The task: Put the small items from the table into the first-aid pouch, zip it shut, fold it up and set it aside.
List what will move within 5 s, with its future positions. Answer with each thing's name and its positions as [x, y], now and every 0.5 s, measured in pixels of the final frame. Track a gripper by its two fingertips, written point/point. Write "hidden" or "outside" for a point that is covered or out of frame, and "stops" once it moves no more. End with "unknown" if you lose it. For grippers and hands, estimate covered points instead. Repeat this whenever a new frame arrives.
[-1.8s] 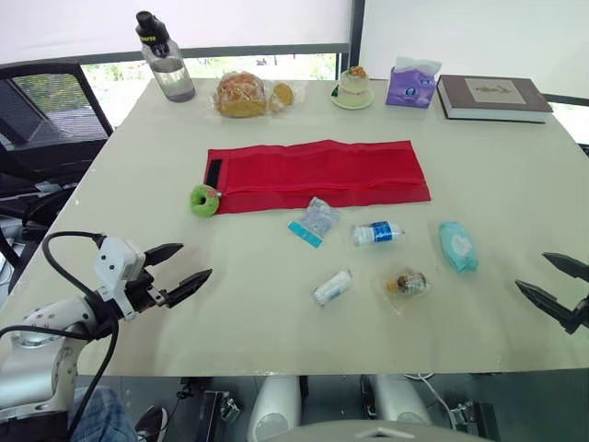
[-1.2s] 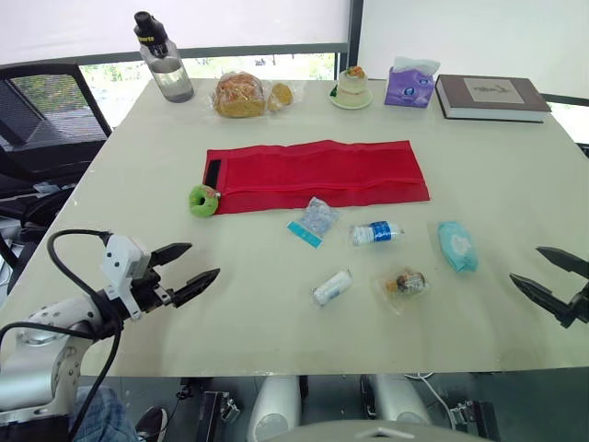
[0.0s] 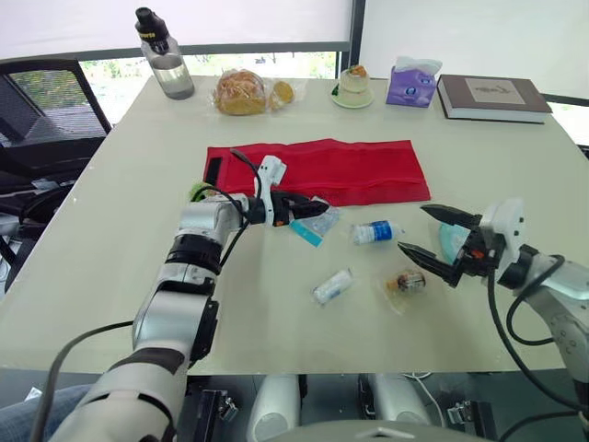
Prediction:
clear packet with teal label: [316, 220] [323, 210] [330, 200] [341, 175] [351, 174] [351, 175] [352, 176] [352, 177] [353, 179] [355, 170] [356, 170]
left gripper: [324, 203]/[329, 206] [326, 189]/[330, 192] [328, 175]/[330, 178] [330, 146]/[332, 149] [341, 144]/[342, 146] [341, 146]/[343, 150] [342, 147]/[344, 150] [342, 148]/[344, 151] [342, 148]/[344, 151] [343, 142]/[345, 146] [343, 140]/[345, 143]
right gripper: [421, 207]/[398, 243] [403, 201]/[378, 230] [386, 194]/[358, 217] [369, 183]/[341, 184] [352, 173]/[343, 172] [346, 173]/[342, 174] [355, 178]/[352, 183] [364, 184]/[361, 191] [374, 189]/[370, 200] [341, 202]/[336, 203] [343, 189]/[338, 190]

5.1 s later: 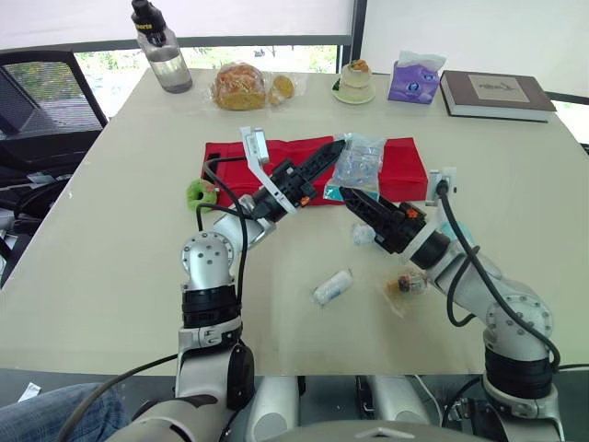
red first-aid pouch: [318, 172] [317, 172] [318, 172] [316, 172] [317, 172] [320, 168] [322, 166] [322, 166] [322, 166] [351, 175] [390, 188]
clear packet with teal label: [356, 169] [360, 171] [357, 172] [366, 178] [397, 191] [407, 193] [404, 192] [400, 194] [399, 195] [397, 198] [393, 202]
green donut charm: [202, 195] [202, 195] [202, 195] [199, 195] [203, 196] hidden hidden hidden [209, 176] hidden hidden
left gripper: [343, 139]/[345, 143] [346, 143]/[348, 146] [345, 144]/[347, 147] [327, 141]/[331, 145] [250, 175]/[266, 191] [224, 180]/[245, 202] [230, 168]/[252, 190] [239, 163]/[258, 183] [248, 169]/[258, 178] [279, 182]/[285, 187] [317, 194]/[323, 200]
right gripper: [343, 187]/[339, 188] [348, 175]/[344, 176] [348, 176]/[344, 177] [358, 183]/[354, 184] [390, 196]/[386, 197] [399, 198]/[396, 200] [396, 197]/[392, 199] [392, 198]/[388, 200] [390, 200]/[387, 202] [388, 203]/[384, 205] [384, 206]/[380, 208]

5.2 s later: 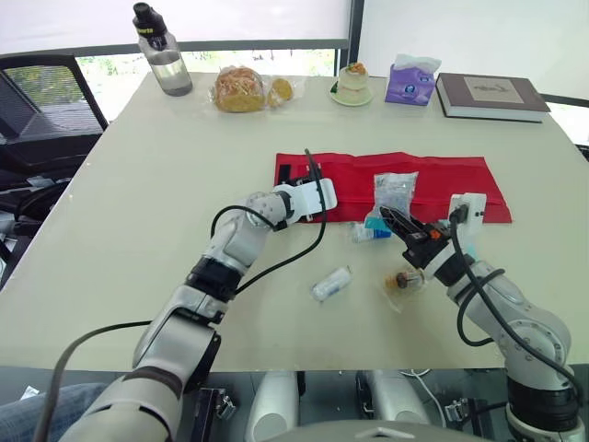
red first-aid pouch: [389, 188] [386, 186] [396, 188] [401, 189] [399, 189] [399, 189] [398, 187] [397, 185] stops
clear packet with teal label: [392, 203] [391, 203] [364, 204] [338, 207] [326, 213] [327, 214] [327, 211] [326, 210] [327, 207] [322, 202] [322, 199]
green donut charm: hidden [268, 192] hidden hidden [286, 203] [287, 203] [288, 200] stops
left gripper: [316, 192]/[326, 202] [305, 192]/[309, 195] [314, 185]/[318, 189] [323, 190]/[326, 193] [323, 196]/[327, 200] [324, 198]/[327, 202] [325, 196]/[328, 200] [325, 195]/[329, 199] [325, 195]/[329, 199] [322, 192]/[325, 196] [322, 191]/[326, 195]
right gripper: [383, 206]/[379, 208] [382, 207]/[378, 209] [358, 209]/[354, 211] [332, 209]/[329, 211] [320, 215]/[317, 218] [322, 215]/[319, 218] [324, 213]/[321, 215] [324, 210]/[321, 213] [325, 207]/[322, 210] [319, 203]/[316, 205] [321, 200]/[317, 203]

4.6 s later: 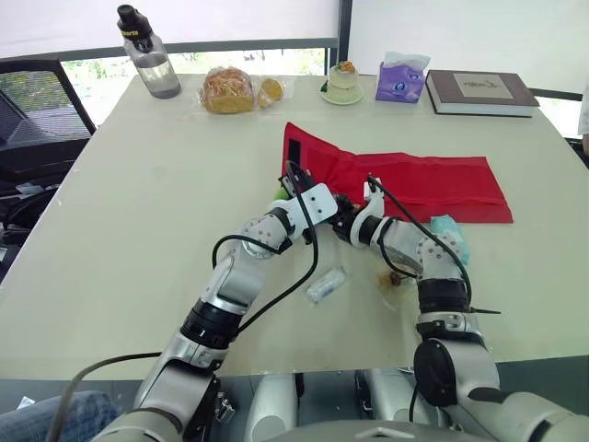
red first-aid pouch: [392, 183] [394, 183] [395, 183] [396, 184] [395, 186] [393, 188] [391, 187] [379, 187] [367, 187] [354, 188] [345, 190]
clear packet with teal label: [321, 201] [322, 199] [324, 200] [325, 204] [324, 202] [321, 197] [318, 196] [305, 194] [291, 193] [278, 193] [268, 194]
green donut charm: [286, 197] [289, 198] [290, 202] [291, 205] hidden hidden [306, 240] [288, 237] [269, 233] [252, 233] [237, 235]
left gripper: [321, 192]/[325, 195] [322, 191]/[326, 195] [322, 190]/[325, 194] [321, 191]/[325, 195] [322, 194]/[325, 198] [322, 197]/[325, 200] [324, 199]/[328, 203] [307, 200]/[311, 204] [290, 201]/[294, 205] [275, 202]/[278, 205] [265, 201]/[269, 206]
right gripper: [318, 202]/[315, 204] [322, 199]/[318, 203] [327, 199]/[320, 206] [327, 204]/[321, 210] [324, 204]/[320, 207] [323, 199]/[319, 203] [323, 197]/[319, 202] [351, 200]/[340, 204] [380, 202]/[361, 207] [397, 206]/[374, 220] [403, 211]/[378, 238]

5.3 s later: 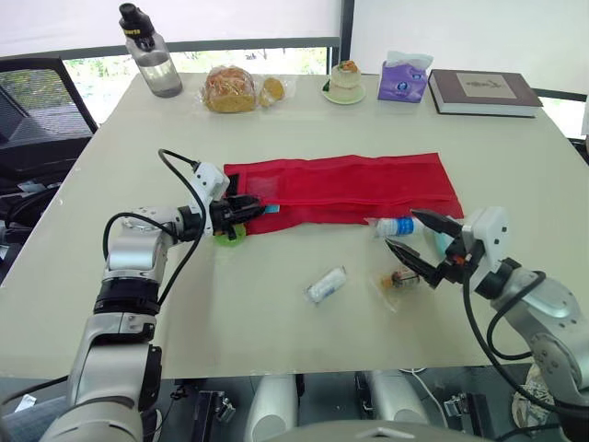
red first-aid pouch: [342, 192] [344, 192] [348, 192] [349, 192] [347, 190] [340, 186] [331, 185] [329, 186] [333, 186] [340, 187] [343, 187]
green donut charm: [230, 233] [232, 231] [236, 229] [239, 231] hidden hidden hidden [211, 214] [216, 214] [225, 214] [229, 215]
left gripper: [260, 199]/[267, 208] [264, 184]/[283, 211] [308, 172]/[323, 203] [321, 180]/[335, 208] [326, 187]/[337, 204] [322, 189]/[327, 194] [317, 188]/[321, 192] [315, 189]/[320, 193] [319, 189]/[324, 192] [326, 188]/[330, 192] [329, 188]/[333, 192]
right gripper: [410, 211]/[385, 239] [431, 208]/[401, 240] [439, 202]/[408, 237] [438, 201]/[408, 237] [440, 200]/[409, 236] [450, 203]/[420, 239] [499, 208]/[470, 247] [555, 217]/[527, 258] [527, 221]/[504, 261] [454, 206]/[444, 244] [419, 211]/[416, 237]

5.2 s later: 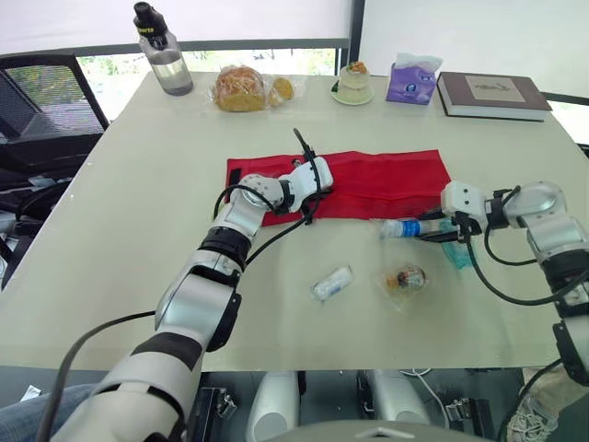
red first-aid pouch: [342, 187] [345, 188] [350, 189] [356, 193] [363, 197] [364, 198] stops
wrapped white roll with blue label: [405, 228] [398, 217] [387, 210] [371, 211] [354, 212] [347, 207] [346, 202] [350, 200] [353, 197] [355, 195] [357, 193]
left gripper: [329, 188]/[333, 192] [331, 187]/[336, 191] [337, 188]/[341, 192] [345, 190]/[349, 194] [354, 193]/[357, 197] [354, 194]/[358, 198] [355, 196]/[358, 200] stops
right gripper: [416, 218]/[414, 237] [414, 213]/[412, 225] [404, 211]/[402, 218] [383, 212]/[381, 219] [361, 214]/[359, 220] [349, 208]/[347, 214] [340, 206]/[338, 213] [341, 210]/[339, 218] [346, 208]/[345, 215] [352, 206]/[350, 213] [355, 204]/[353, 211]

